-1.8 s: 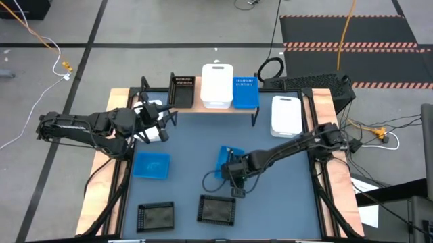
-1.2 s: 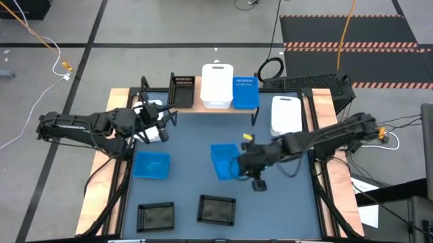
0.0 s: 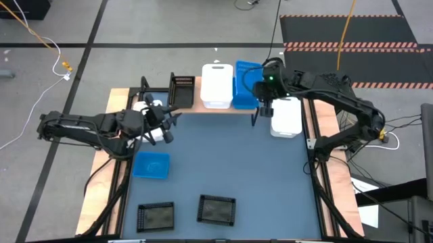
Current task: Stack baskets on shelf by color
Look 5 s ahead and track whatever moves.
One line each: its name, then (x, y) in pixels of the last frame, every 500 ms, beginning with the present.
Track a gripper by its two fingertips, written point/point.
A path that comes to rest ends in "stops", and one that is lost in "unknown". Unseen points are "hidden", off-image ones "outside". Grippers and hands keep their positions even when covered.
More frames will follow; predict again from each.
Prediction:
blue plastic basket: (248, 80) (247, 85) (246, 90) stops
white plastic basket: (286, 117) (286, 117) (286, 117) (286, 117) (286, 117) (284, 136) (263, 148) (258, 149) stops
robot's left gripper: (179, 107)/(182, 112) (179, 105)/(181, 110) (179, 105)/(181, 110) (179, 105)/(181, 110) (179, 105)/(182, 110) (179, 104)/(182, 109) (181, 106)/(184, 110) (181, 105)/(184, 110) (208, 124)/(209, 130) (246, 156)/(244, 161) (251, 161)/(247, 170)
robot's right gripper: (252, 96)/(252, 96) (252, 101)/(252, 99) (252, 99)/(254, 93) (276, 107)/(278, 102) (281, 135)/(284, 131) (273, 147)/(273, 146) (251, 148)/(252, 145) (262, 139)/(263, 134) stops

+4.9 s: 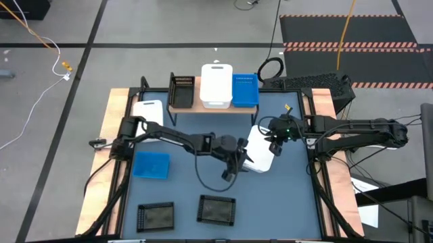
white plastic basket: (258, 149) (250, 156) (242, 163) (234, 170) (225, 203) (221, 222) (224, 219) (230, 215) (237, 209) (240, 204) (239, 172)
robot's left gripper: (252, 162)/(248, 171) (244, 159)/(242, 164) (235, 163)/(234, 164) (204, 177)/(204, 177) (173, 209)/(172, 209) (189, 217)/(189, 217) (189, 211)/(189, 211) (194, 205)/(194, 205) (202, 196)/(202, 196) (214, 178)/(211, 179) (228, 146)/(220, 157)
robot's right gripper: (264, 138)/(265, 134) (261, 138)/(263, 135) (261, 141)/(262, 137) (271, 163)/(268, 157) (268, 175)/(264, 170) (253, 183)/(249, 178) (257, 200)/(249, 191) (255, 202)/(249, 194) (263, 210)/(258, 207) (263, 210)/(263, 210) (246, 194)/(246, 194)

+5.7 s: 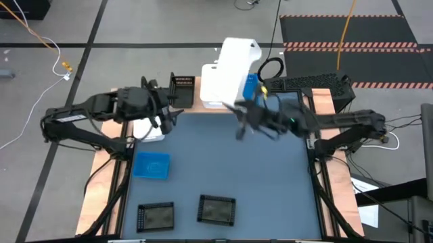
white plastic basket: (234, 70) (224, 61) (222, 72) (222, 74) (219, 76) (218, 77) (219, 75) (221, 72) (224, 71) (223, 72) (216, 78)
robot's left gripper: (180, 96)/(184, 109) (179, 98)/(185, 109) (177, 93)/(183, 103) stops
robot's right gripper: (223, 98)/(223, 98) (213, 81)/(213, 81) (213, 94)/(213, 94) (215, 95)/(215, 94) (214, 93)/(216, 86) (214, 95)/(216, 89) (225, 100)/(227, 92) (227, 95)/(227, 93) (228, 93)/(228, 93) (230, 96)/(230, 95) (227, 95)/(228, 91)

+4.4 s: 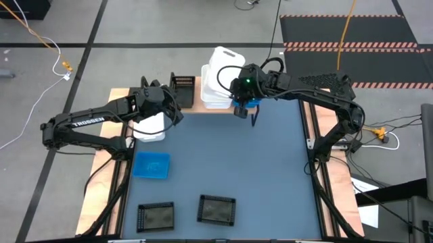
white plastic basket: (225, 71) (216, 78) (216, 78) (216, 78) (216, 78) (217, 77) (217, 76) (221, 65) (222, 68) (221, 73) (218, 77)
robot's left gripper: (178, 91)/(185, 101) (178, 91)/(185, 101) (180, 90)/(187, 100) (183, 97)/(190, 107) (181, 99)/(189, 108) (181, 102)/(188, 111) (182, 102)/(189, 111) stops
robot's right gripper: (230, 96)/(230, 95) (228, 98)/(229, 93) (223, 79)/(225, 75) (230, 53)/(235, 46) (226, 56)/(232, 46) (229, 55)/(231, 51) (230, 51)/(230, 50) (236, 39)/(236, 39) (237, 48)/(237, 48) (233, 54)/(233, 54) (236, 58)/(236, 57)

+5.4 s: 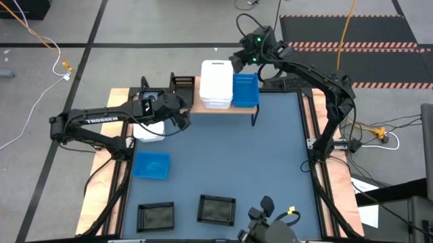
robot's left gripper: (183, 101)/(190, 110) (165, 107)/(173, 116) (166, 135)/(172, 144) (173, 140)/(178, 149) (176, 147)/(180, 157) (175, 150)/(180, 159) (163, 153)/(168, 162) (166, 149)/(172, 158) (184, 150)/(187, 162) (197, 162)/(196, 174) (199, 171)/(198, 184)
robot's right gripper: (229, 57)/(233, 53) (220, 93)/(222, 88) (231, 155)/(229, 150) (234, 159)/(233, 153) (228, 141)/(228, 135) (212, 149)/(211, 143) (196, 153)/(195, 148) (201, 163)/(199, 158) (225, 174)/(221, 169) (231, 196)/(227, 191) (236, 218)/(231, 214)

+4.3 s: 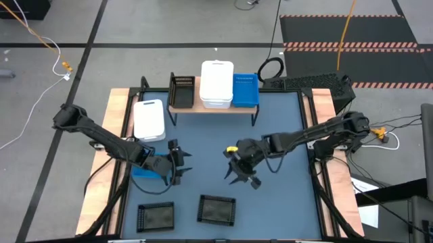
black plastic basket: (216, 210) (216, 210) (216, 210) (216, 210) (211, 198) (184, 109) (178, 74) (183, 79) (183, 86) (182, 90) (182, 90)
robot's left gripper: (191, 156)/(192, 168) (199, 165)/(198, 177) (199, 177)/(197, 190) (197, 177)/(196, 190) (187, 157)/(188, 170) (169, 120)/(174, 132) (168, 122)/(174, 133) (167, 123)/(173, 134) (167, 123)/(173, 134) (166, 123)/(173, 134) (161, 120)/(168, 130)
robot's right gripper: (228, 185)/(224, 180) (235, 214)/(231, 210) (235, 217)/(231, 213) (234, 209)/(230, 206) (229, 203)/(228, 202) (194, 119)/(194, 118) (184, 94)/(184, 94) (188, 95)/(188, 95) (189, 99)/(190, 97) (183, 106)/(185, 97) (180, 142)/(179, 133)

